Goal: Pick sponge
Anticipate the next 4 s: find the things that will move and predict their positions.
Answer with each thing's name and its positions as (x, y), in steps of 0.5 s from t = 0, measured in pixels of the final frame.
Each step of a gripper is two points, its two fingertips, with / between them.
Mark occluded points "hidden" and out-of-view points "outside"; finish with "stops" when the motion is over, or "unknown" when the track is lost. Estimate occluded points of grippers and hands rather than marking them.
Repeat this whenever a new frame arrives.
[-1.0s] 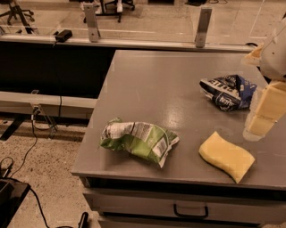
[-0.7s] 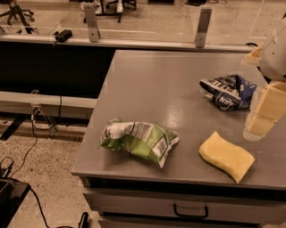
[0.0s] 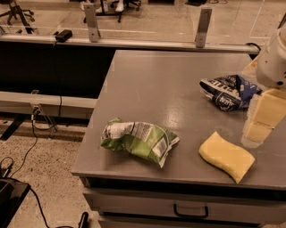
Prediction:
yellow sponge: (227, 156) (227, 156) (227, 156) (227, 156) (227, 156) (226, 158) (224, 159) (236, 143) (246, 122)
robot gripper: (249, 145)/(243, 73) (251, 166)/(248, 98) (248, 183)/(247, 117) (244, 190)/(243, 128) (237, 192)/(236, 138) (234, 185)/(232, 144) (230, 179)/(229, 150) (241, 162)/(241, 135) (252, 141)/(252, 114)

